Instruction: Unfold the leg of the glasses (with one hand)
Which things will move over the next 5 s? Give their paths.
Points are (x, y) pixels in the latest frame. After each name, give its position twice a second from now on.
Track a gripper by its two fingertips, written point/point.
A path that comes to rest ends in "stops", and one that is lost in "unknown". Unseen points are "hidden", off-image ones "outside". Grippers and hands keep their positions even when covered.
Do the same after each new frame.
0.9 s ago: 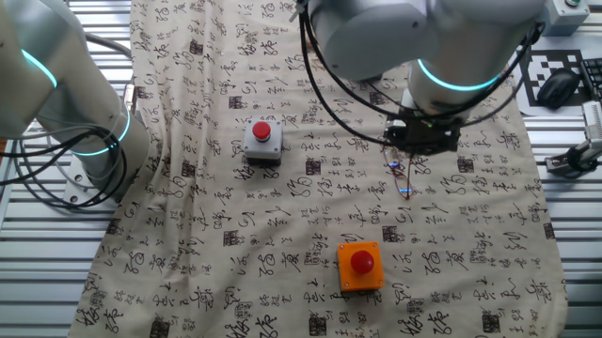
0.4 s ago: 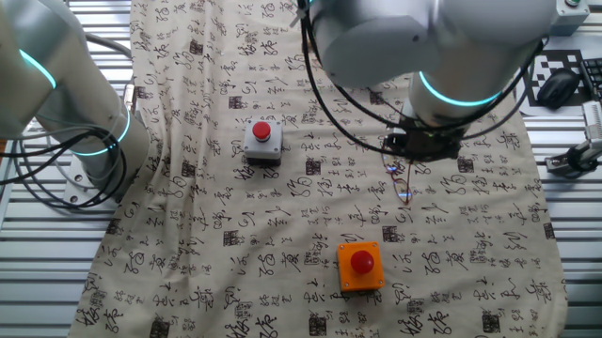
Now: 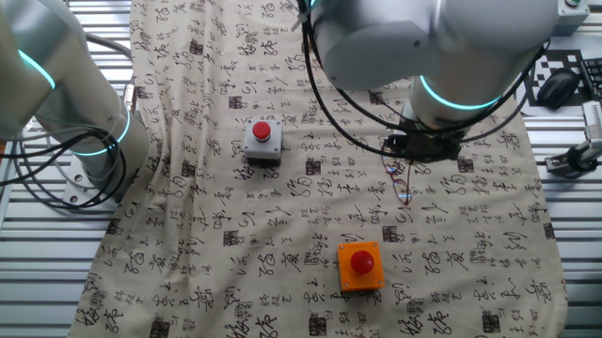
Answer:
red-framed glasses: (398, 172) (401, 172) (402, 172) (402, 172) (402, 172) (402, 172) (402, 172) (403, 173) (407, 177) (403, 185) (403, 185)
gripper: (410, 162)/(411, 162) (406, 158)/(413, 159) (397, 148)/(418, 152) (406, 132)/(418, 135) (428, 133)/(428, 133) (421, 139)/(421, 139) (417, 142)/(417, 142) (417, 147)/(417, 147) (416, 155)/(416, 155) (408, 163)/(408, 163) (407, 167)/(407, 167)

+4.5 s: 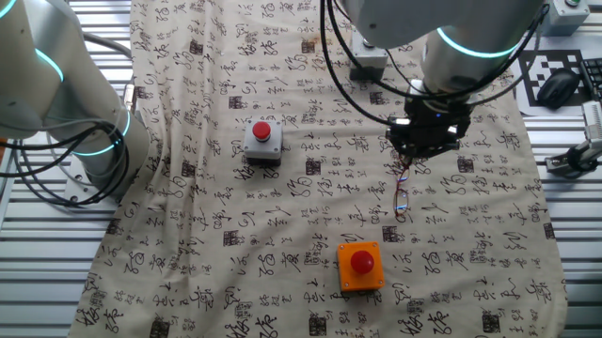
gripper: (408, 163)/(408, 163) (407, 167)/(407, 167) (406, 170)/(406, 170) (407, 170)/(407, 170) (409, 170)/(409, 170) (410, 167)/(410, 167) (413, 151)/(413, 151) (414, 134)/(414, 134) (410, 125)/(410, 125) (409, 125)/(409, 125) (429, 135)/(429, 135)

